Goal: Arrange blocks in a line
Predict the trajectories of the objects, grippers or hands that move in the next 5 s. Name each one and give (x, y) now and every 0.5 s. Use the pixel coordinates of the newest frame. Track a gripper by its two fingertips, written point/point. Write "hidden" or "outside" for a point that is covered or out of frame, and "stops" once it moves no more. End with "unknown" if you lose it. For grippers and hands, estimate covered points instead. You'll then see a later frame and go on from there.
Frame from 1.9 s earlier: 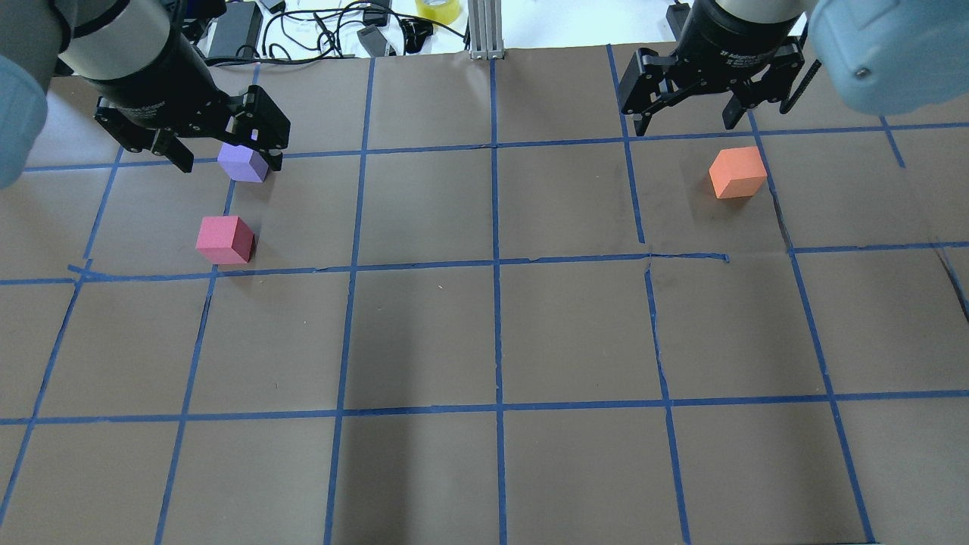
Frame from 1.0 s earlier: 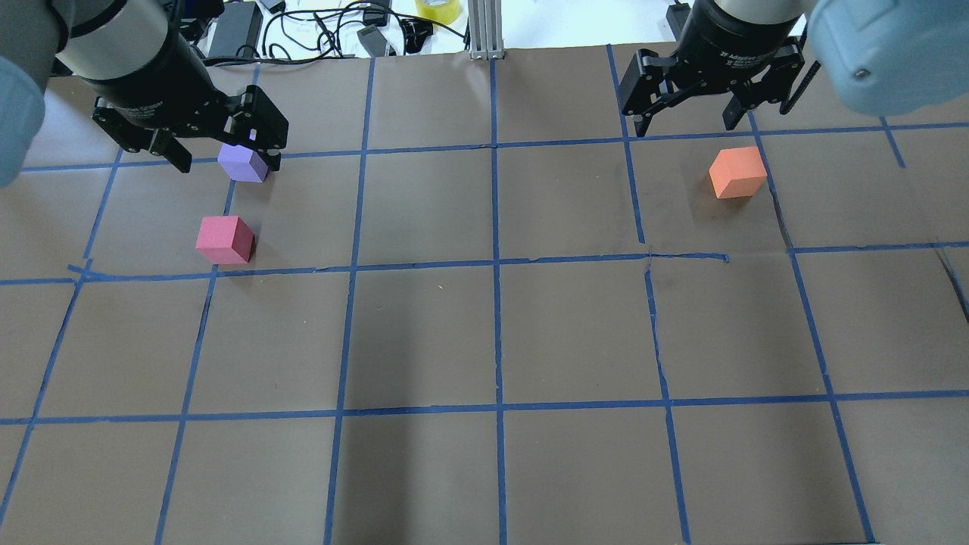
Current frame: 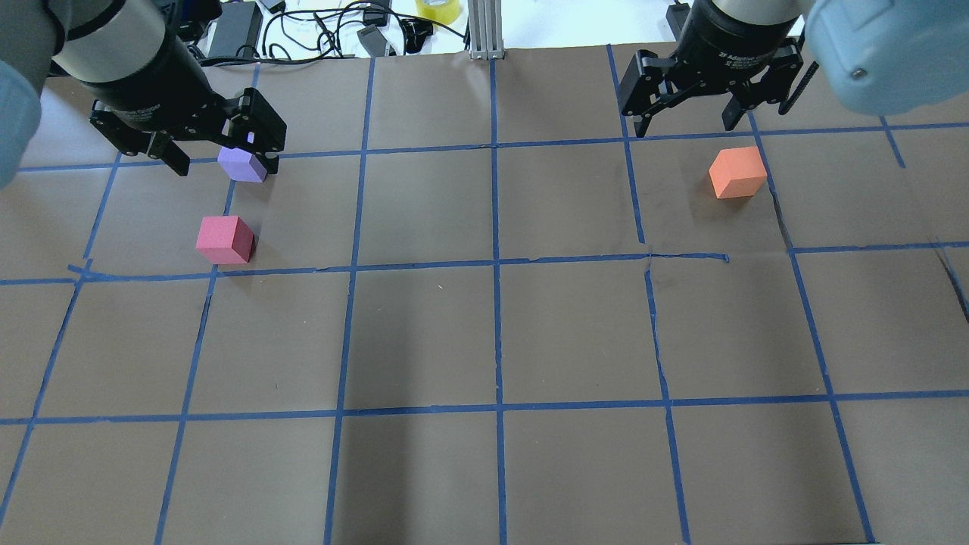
orange block: (737, 173) (737, 173) (737, 173) (737, 173) (737, 173) (737, 173) (737, 173) (737, 168) (721, 151) (626, 142) (522, 156)
robot's left gripper: (192, 170)/(273, 167) (198, 178)/(279, 176) (199, 181)/(280, 178) (200, 180)/(280, 178) (201, 177)/(281, 175) (203, 179)/(283, 177) (203, 171)/(282, 168) (201, 170)/(280, 167) (203, 170)/(281, 167) (198, 170)/(277, 166) (171, 165)/(249, 164)
robot's right gripper: (642, 129)/(723, 123) (645, 124)/(725, 119) (670, 118)/(746, 117) (711, 119)/(778, 124) (725, 147)/(782, 149) (718, 163)/(770, 161) (716, 168)/(763, 166) (722, 168)/(754, 166) (702, 148)/(734, 144) (605, 137)/(638, 133) (502, 152)/(535, 148)

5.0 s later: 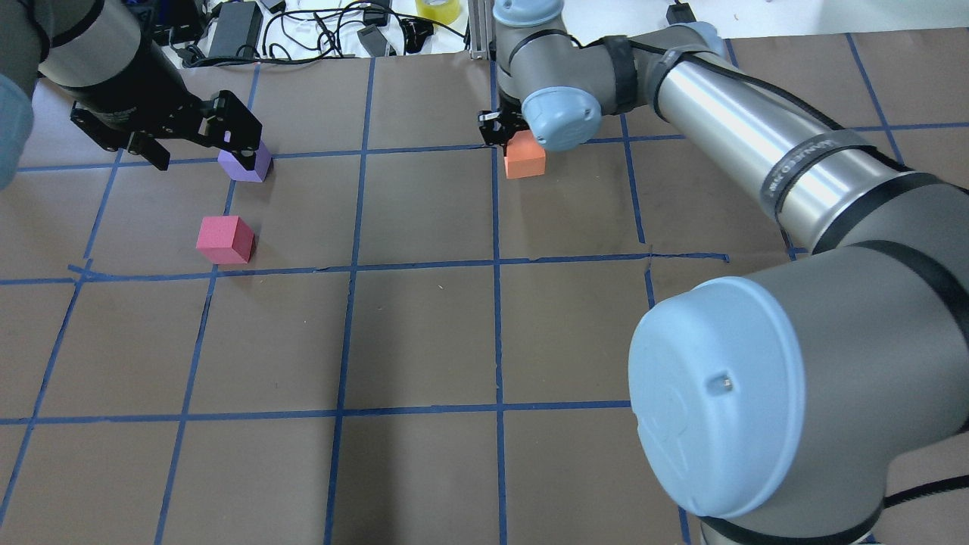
orange block: (524, 154) (498, 172) (474, 188) (472, 189) (472, 189) (472, 189) (472, 189) (472, 189) (472, 189) (472, 187) (470, 181)
robot's left gripper: (173, 165)/(252, 164) (139, 164)/(217, 165) (124, 171)/(202, 172) (125, 171)/(202, 173) (147, 166)/(222, 166) (253, 135)/(322, 134) (361, 147)/(421, 139) (418, 158)/(471, 147) (445, 176)/(493, 158) (454, 190)/(498, 173) (457, 184)/(486, 175)
robot's right gripper: (509, 150)/(541, 147) (463, 173)/(494, 171) (460, 185)/(492, 183) (454, 180)/(498, 177) (473, 128)/(536, 125) (552, 147)/(632, 139) (623, 169)/(710, 165) (631, 166)/(718, 164) stops

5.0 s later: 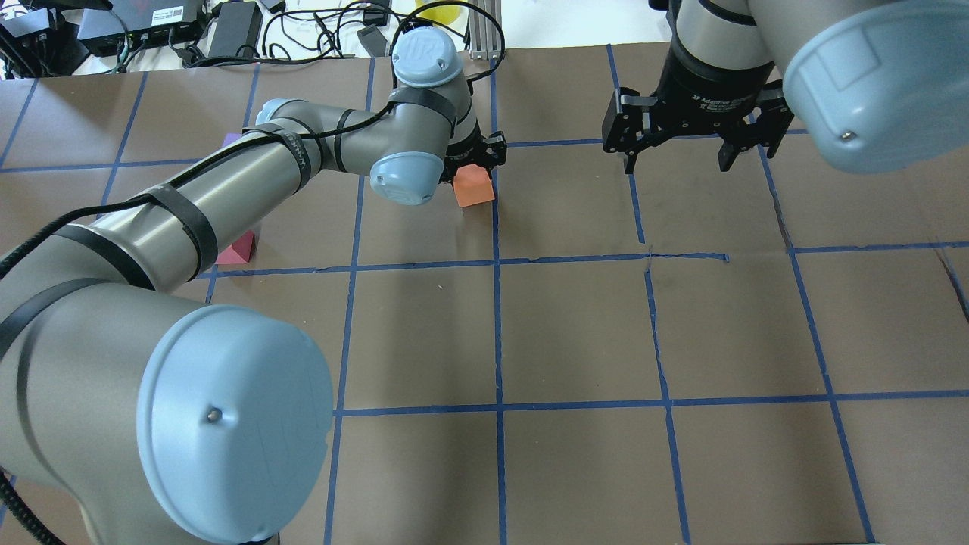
orange block: (472, 183) (424, 157) (336, 144) (264, 154) (235, 164) (235, 170) (235, 175) (230, 181) (225, 190) (229, 197) (233, 204)
robot's left gripper: (459, 185)/(487, 176) (414, 154)/(445, 147) (323, 144)/(354, 141) (251, 156)/(282, 155) (221, 163)/(251, 164) (218, 165)/(248, 165) (222, 177)/(252, 176) (221, 181)/(250, 180) (212, 193)/(241, 191) (218, 196)/(247, 193) (224, 208)/(253, 205)

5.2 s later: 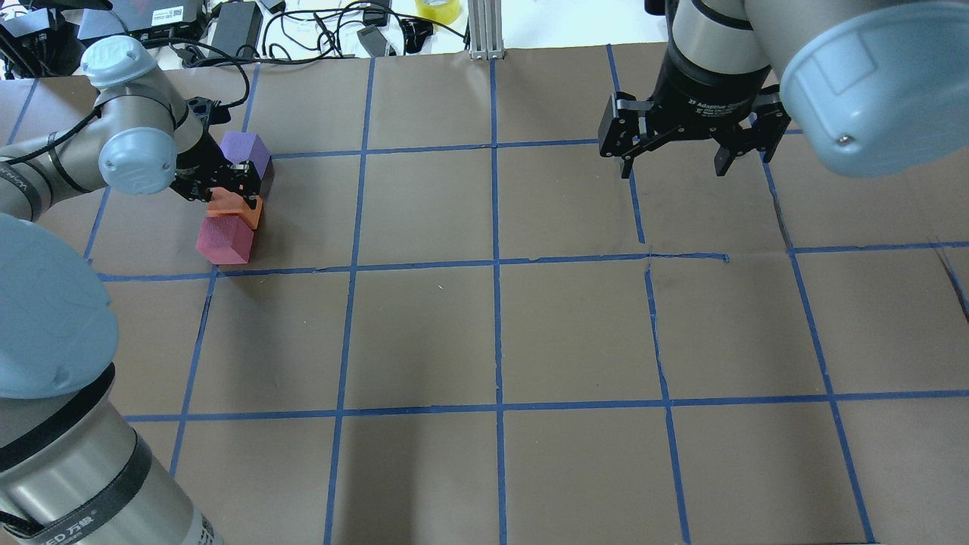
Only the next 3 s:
robot's left gripper: (224, 210)/(253, 207) (222, 207)/(254, 204) (214, 190)/(251, 188) (239, 164)/(279, 167) (213, 130)/(262, 133) (227, 106)/(287, 117) (244, 119)/(306, 130)

